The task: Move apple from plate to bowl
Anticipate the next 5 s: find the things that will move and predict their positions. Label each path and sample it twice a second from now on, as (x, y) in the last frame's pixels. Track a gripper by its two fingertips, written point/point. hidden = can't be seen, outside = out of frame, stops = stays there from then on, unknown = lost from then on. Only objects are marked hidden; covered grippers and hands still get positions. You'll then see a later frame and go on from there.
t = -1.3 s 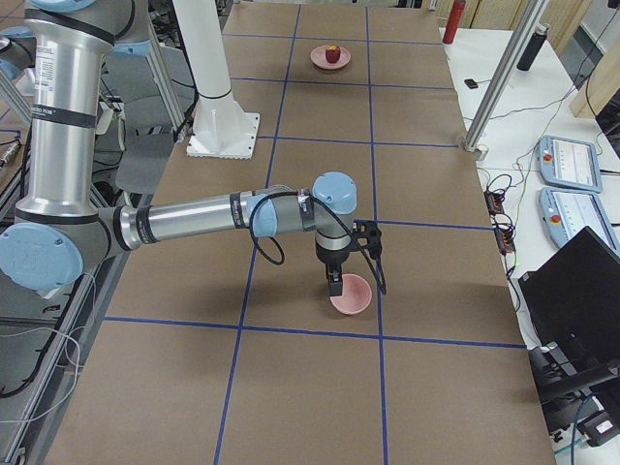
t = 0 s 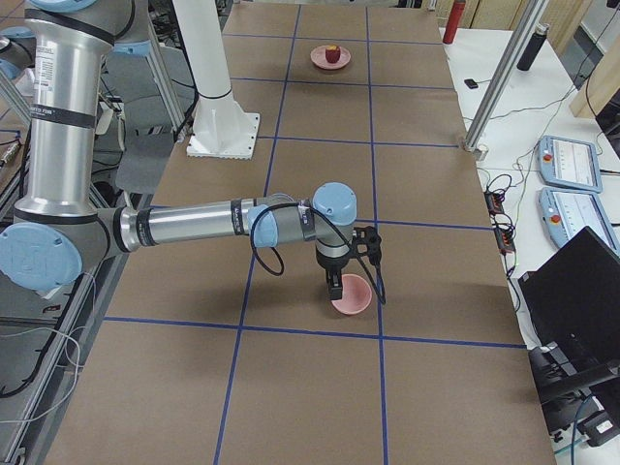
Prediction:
pink bowl: (351, 294) (351, 294) (351, 294) (351, 294) (351, 294) (351, 294) (351, 294) (351, 294) (351, 294) (351, 284) (352, 273)
robot's right gripper: (329, 264)/(334, 295) (330, 261)/(335, 292) (329, 260)/(334, 291) (329, 260)/(333, 292) (328, 262)/(333, 293) (340, 274)/(344, 306) (349, 285)/(352, 315) (346, 291)/(349, 319) (346, 295)/(349, 322) (346, 302)/(347, 314) (347, 292)/(347, 294)

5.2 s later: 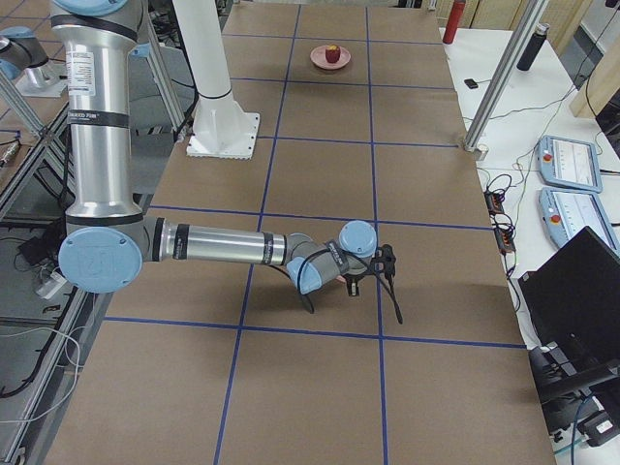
pink bowl: (352, 269) (366, 208) (380, 147) (379, 130) hidden hidden hidden (376, 135) stops
robot's left gripper: outside outside outside outside outside/(345, 1) (346, 3)/(342, 11) (345, 14)/(341, 22) (341, 28)/(337, 38) (339, 33)/(335, 43) (337, 39)/(334, 49) (336, 40)/(333, 51)
robot's right gripper: (351, 277)/(351, 278) (366, 193)/(366, 194) (376, 143)/(375, 144) (374, 139)/(374, 140) (372, 141)/(371, 145) (378, 139)/(375, 149) (377, 161)/(374, 172) (364, 191)/(361, 211) (350, 206)/(348, 233) stops

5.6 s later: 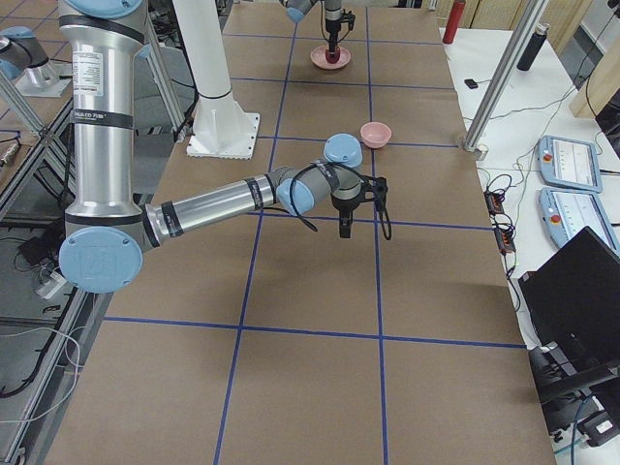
red apple: (332, 54) (332, 55) (332, 55) (333, 55) (335, 55) (348, 68) (368, 88) (378, 111) (378, 123) (376, 132) (376, 132)
robot's left gripper: (336, 42)/(333, 52) (335, 43)/(332, 53) (335, 43)/(332, 53) (333, 45)/(331, 53) (334, 44)/(331, 52) (350, 45)/(348, 54) (367, 66)/(366, 76) (380, 98)/(381, 110) (379, 113)/(380, 125) (377, 119)/(377, 131) (377, 118)/(376, 132)

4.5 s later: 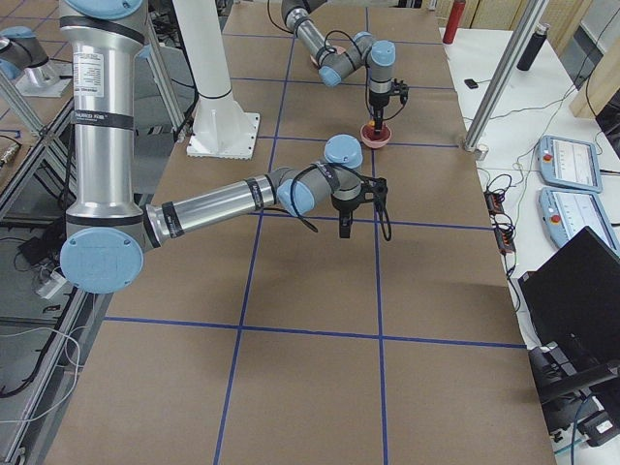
robot's left gripper: (377, 118)/(377, 130) (377, 119)/(376, 131) (376, 112)/(376, 125) (365, 72)/(362, 83) (362, 26)/(356, 35) (356, 6)/(350, 14) (355, 3)/(349, 11) outside/(351, 7) stops
robot's right gripper: (348, 208)/(346, 235) (348, 209)/(346, 235) (349, 208)/(347, 234) (350, 208)/(348, 234) (351, 213)/(350, 240) (358, 224)/(358, 252) (356, 228)/(357, 257) stops

